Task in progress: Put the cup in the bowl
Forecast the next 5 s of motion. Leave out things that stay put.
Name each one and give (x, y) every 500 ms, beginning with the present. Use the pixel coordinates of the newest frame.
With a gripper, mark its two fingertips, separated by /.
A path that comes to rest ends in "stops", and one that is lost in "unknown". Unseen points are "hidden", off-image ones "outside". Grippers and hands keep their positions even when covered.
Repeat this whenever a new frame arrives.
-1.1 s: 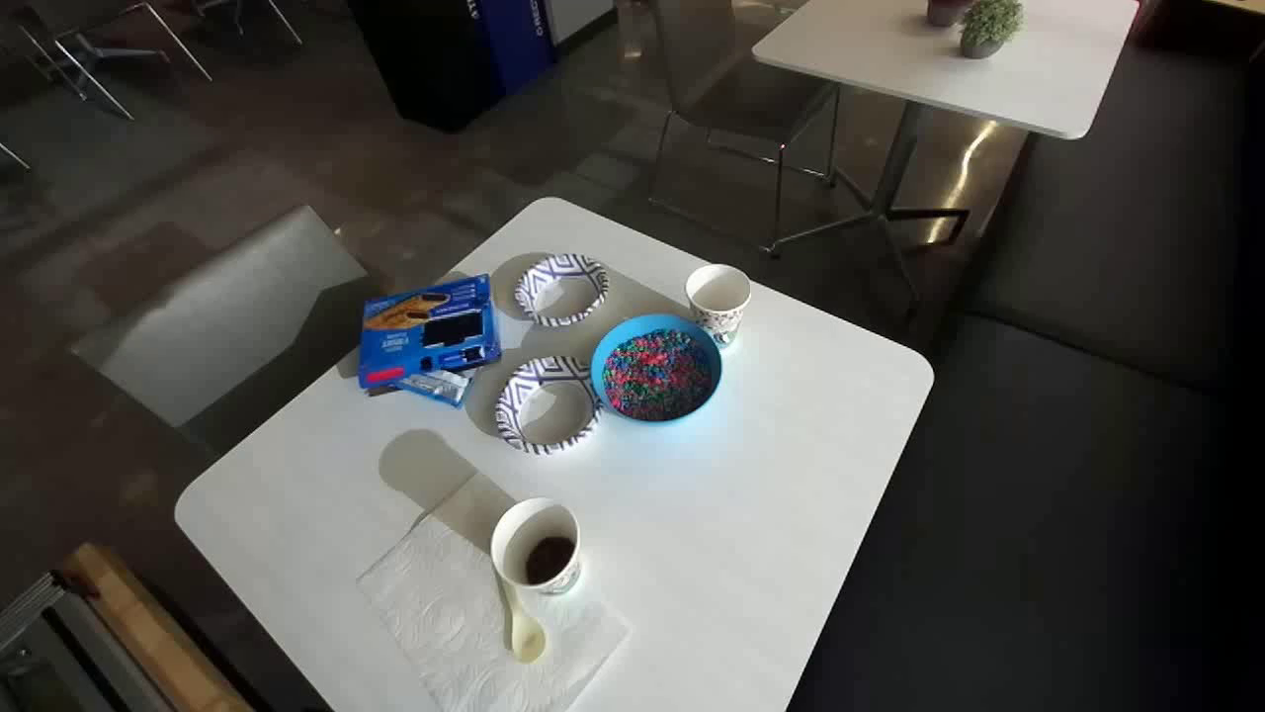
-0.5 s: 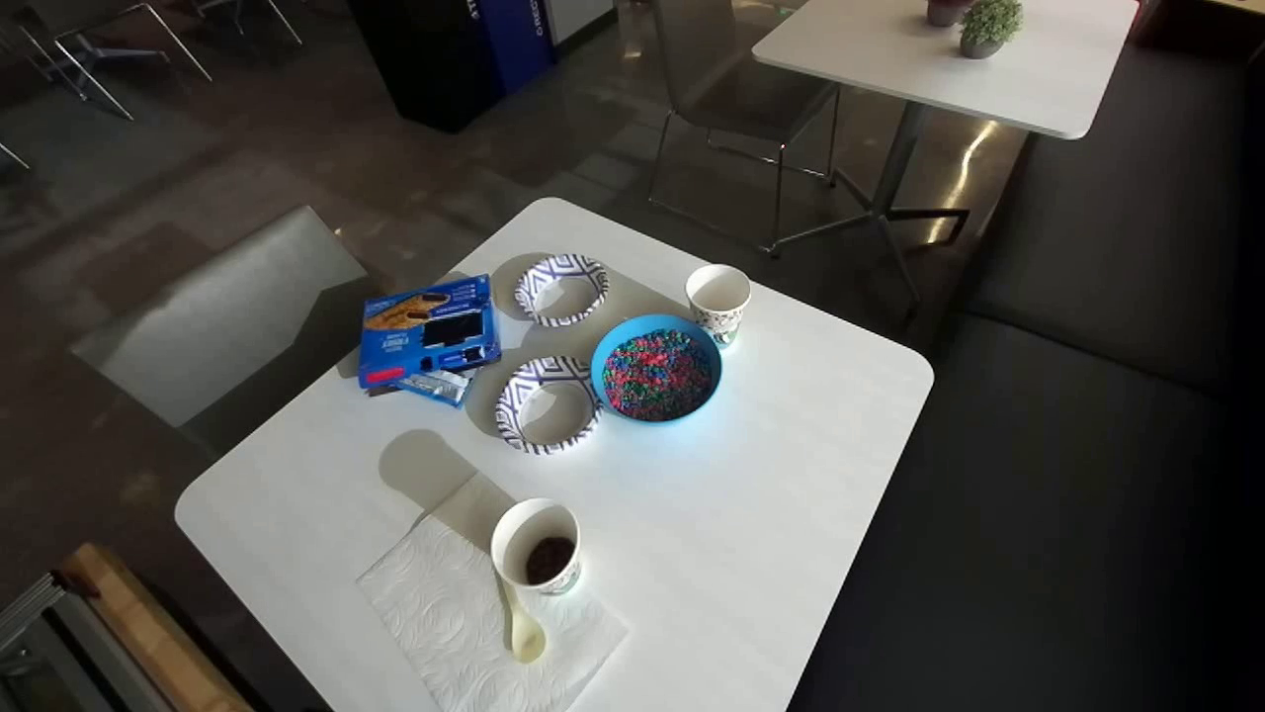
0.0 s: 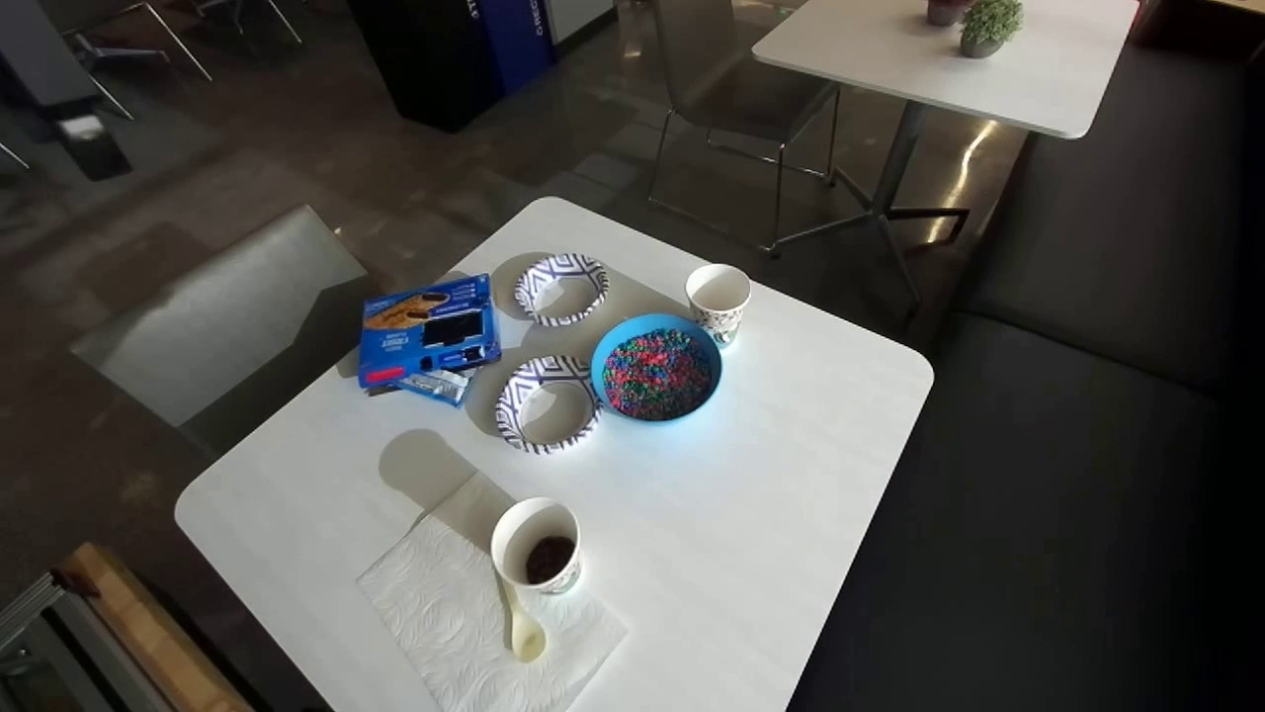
paper cup with dark contents: (538, 546) (538, 546) (538, 546) (538, 546) (538, 546) (538, 546) (537, 545) (546, 535) (572, 508) (615, 444) (621, 423)
gripper: (130, 178)/(79, 145) (383, 330)/(349, 262) (471, 461)/(453, 382) (484, 493)/(470, 413) (486, 509)/(477, 432) (499, 538)/(499, 464) (522, 524)/(522, 481) (541, 521)/(540, 493) (573, 480)/(572, 478) (611, 414)/(610, 412) (614, 404)/(613, 403)

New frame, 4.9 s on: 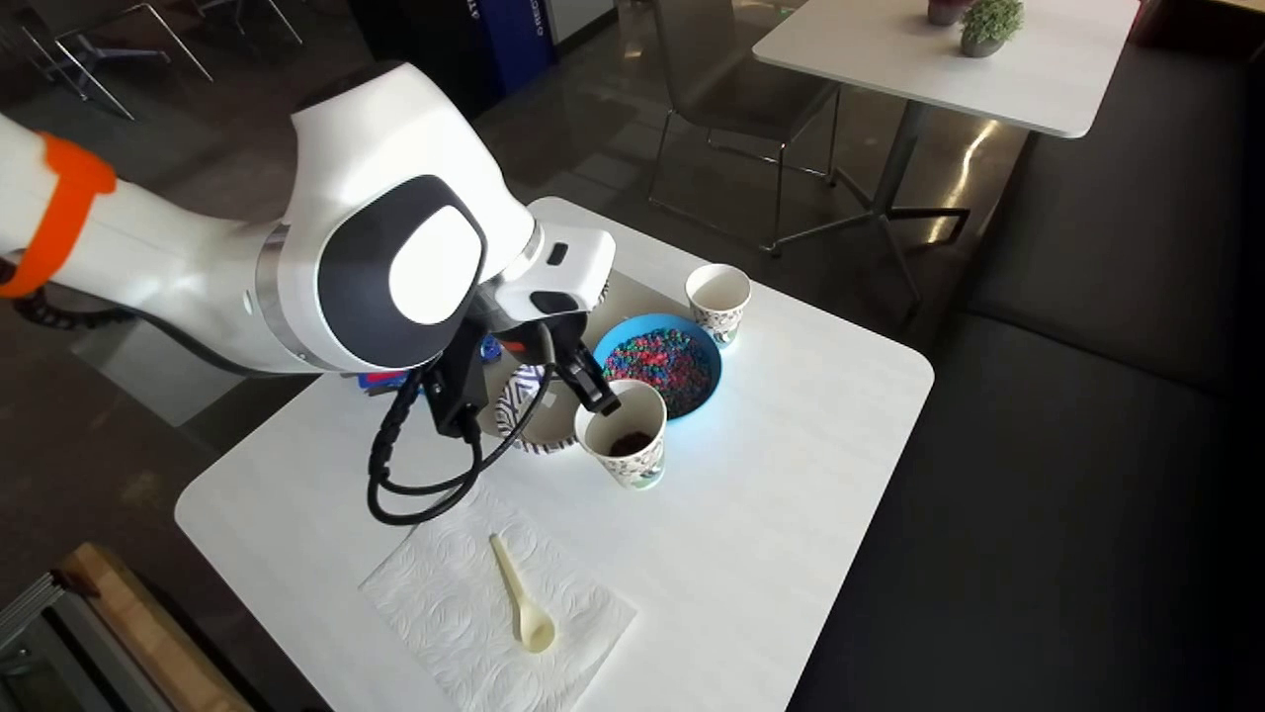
paper cup with dark contents: (623, 433) (611, 359) (615, 319) (658, 321) (659, 331) (661, 340) (666, 343) (669, 344) (660, 343) stops
gripper: (613, 410)/(612, 408) (594, 339)/(593, 337) (595, 304)/(594, 303) (643, 309)/(641, 308) (655, 330)/(654, 330) (642, 334)/(640, 334) (646, 331)/(644, 331) (653, 334)/(651, 334) (638, 333)/(636, 332) stops

